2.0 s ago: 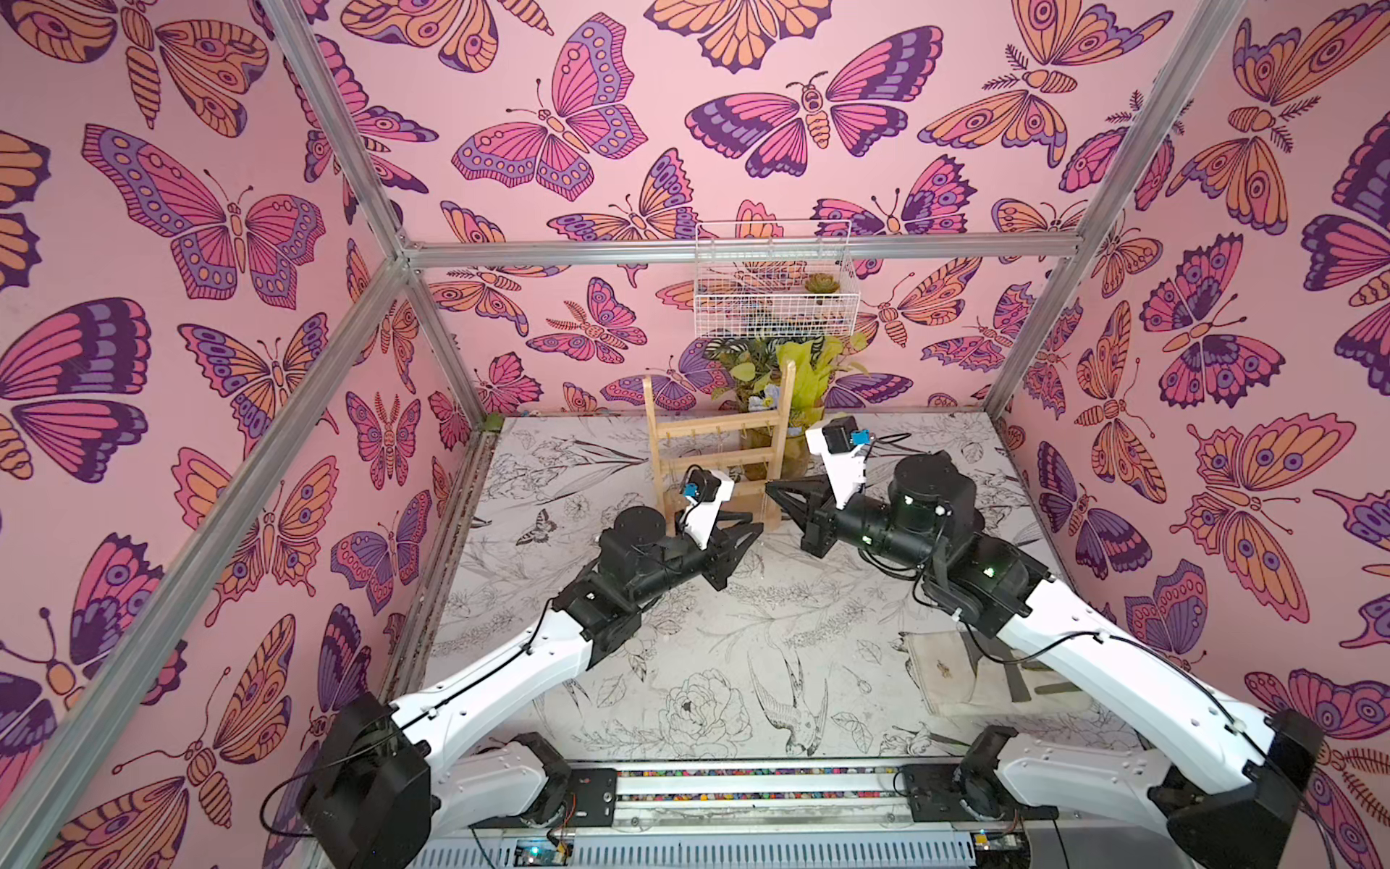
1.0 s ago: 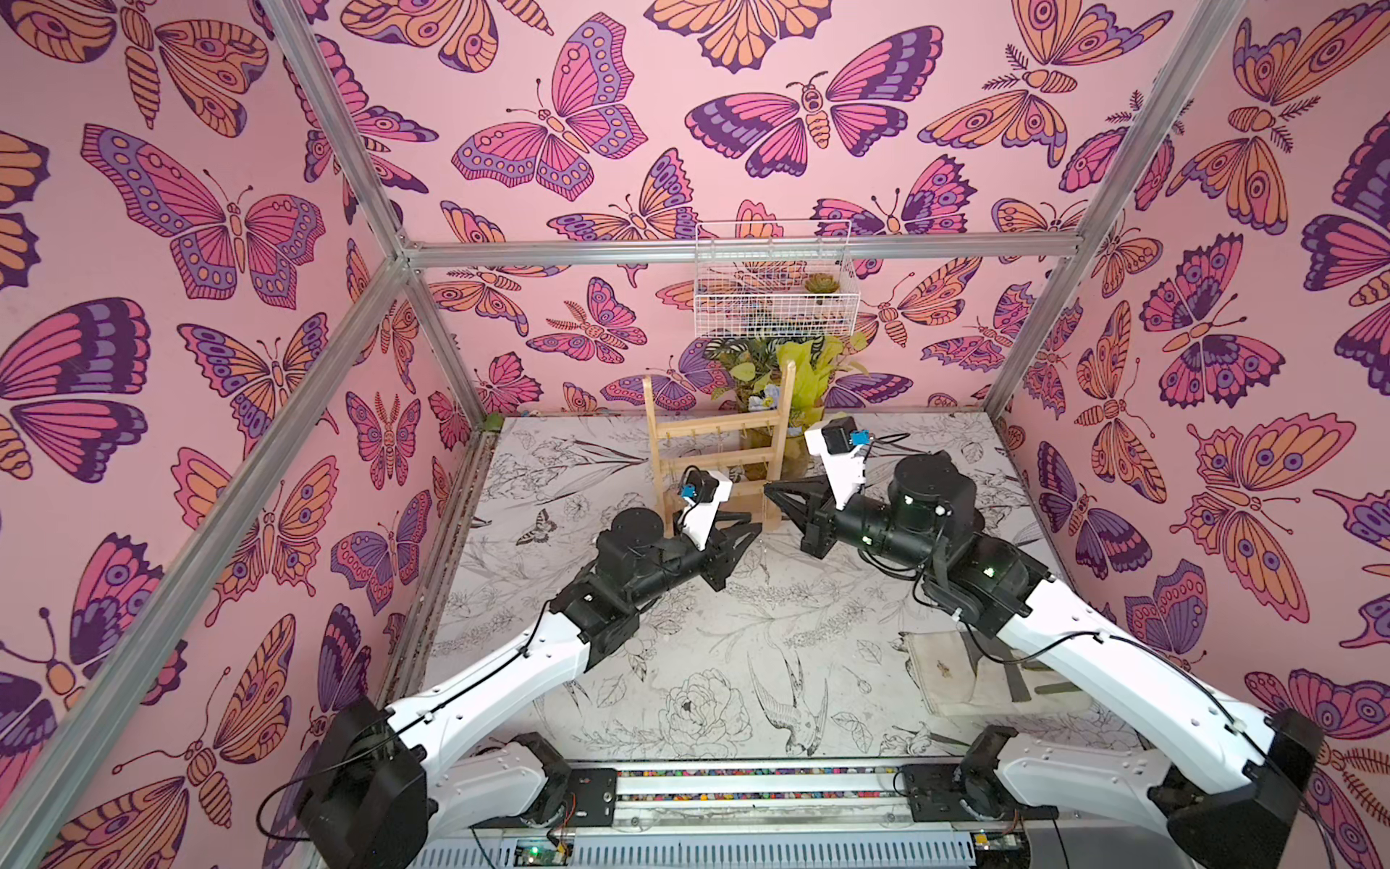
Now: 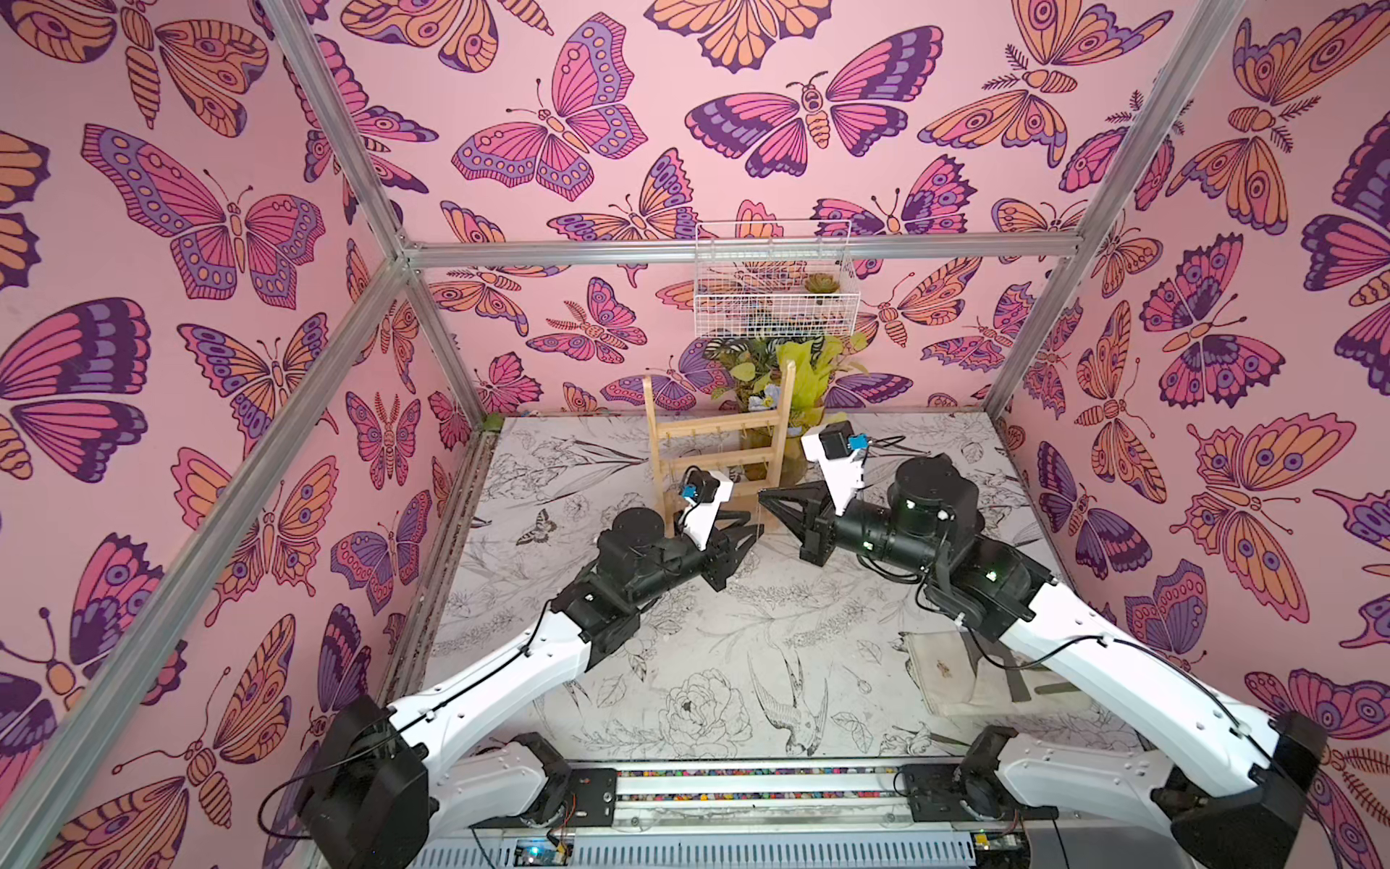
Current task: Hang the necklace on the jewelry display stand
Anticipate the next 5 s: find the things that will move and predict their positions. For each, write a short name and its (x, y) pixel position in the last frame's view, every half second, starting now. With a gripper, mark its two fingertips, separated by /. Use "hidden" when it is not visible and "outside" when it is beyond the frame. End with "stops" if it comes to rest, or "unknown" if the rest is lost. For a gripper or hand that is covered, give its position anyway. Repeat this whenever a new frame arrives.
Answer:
thin chain necklace: (760, 528) (760, 528) (758, 520) (760, 507) (788, 477) (788, 464) (784, 454) (781, 448) (780, 448) (778, 455) (777, 465)
robot's left gripper: (750, 516)/(763, 528) (756, 520)/(762, 524) (745, 506)/(745, 506) (751, 468)/(751, 469) (769, 452)/(770, 452) (771, 436)/(771, 436) (757, 422)/(757, 423) (758, 421)/(758, 421) (759, 424)/(760, 424) (762, 440)/(763, 441) (760, 445)/(762, 446)
robot's right gripper: (760, 496)/(760, 496) (761, 495)/(761, 495) (770, 487)/(770, 487) (777, 487)/(777, 487) (814, 444)/(814, 444) (811, 427)/(811, 427) (801, 411)/(801, 411) (794, 415)/(794, 415) (791, 420)/(791, 420) (787, 437)/(795, 435) (795, 456)/(807, 453)

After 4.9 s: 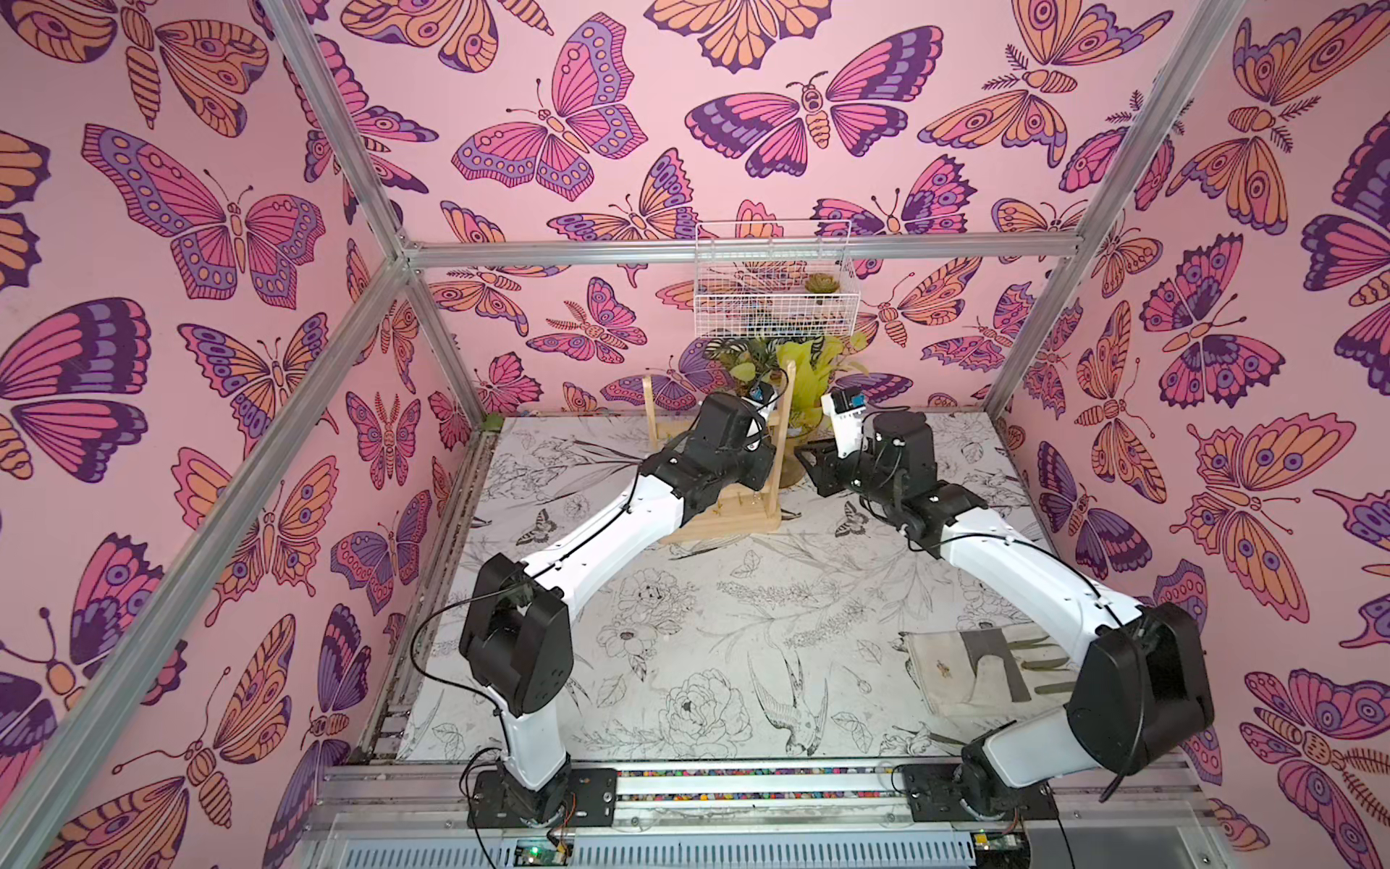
thin chain necklace: (778, 463) (775, 478) (766, 485) (754, 487) (742, 484) (734, 480) stops
robot's left gripper: (761, 445)/(763, 446) (759, 454)/(763, 455) (750, 472)/(756, 474) (739, 485)/(749, 488) (705, 512)/(713, 513) stops
robot's right gripper: (795, 450)/(807, 446) (793, 482)/(807, 479) (788, 484)/(802, 480) (780, 497)/(790, 495) (769, 489)/(774, 487) (762, 472)/(767, 471) (759, 472)/(763, 471) (760, 470)/(760, 470) (765, 468)/(765, 468) (755, 480)/(755, 480) (758, 479)/(758, 479)

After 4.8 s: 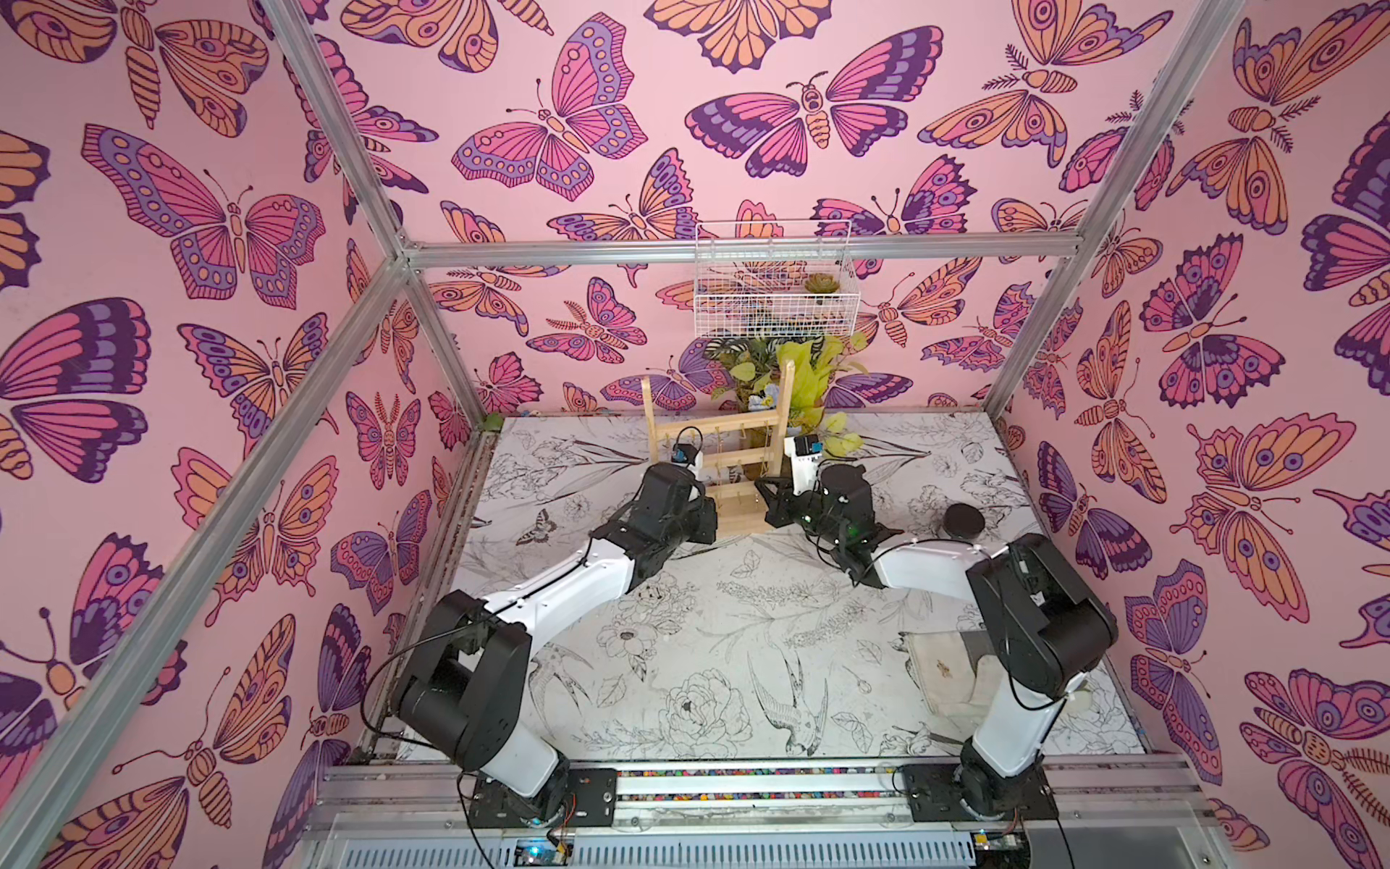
robot's left gripper: (706, 505)/(712, 506) (707, 506)/(713, 507) (707, 506)/(713, 507) (708, 506)/(713, 507) (708, 507)/(713, 507) (710, 508)/(716, 509) (696, 511)/(718, 513) (569, 511)/(624, 494) (502, 545)/(558, 527) (515, 555)/(568, 541) (545, 535)/(597, 533)
robot's right gripper: (755, 482)/(755, 482) (762, 480)/(762, 480) (772, 479)/(772, 479) (774, 479)/(774, 479) (773, 482)/(775, 482) (774, 476)/(783, 474) (779, 484)/(818, 480) (852, 504)/(905, 508) (895, 519)/(952, 525) (906, 537)/(962, 542) (912, 526)/(966, 533)

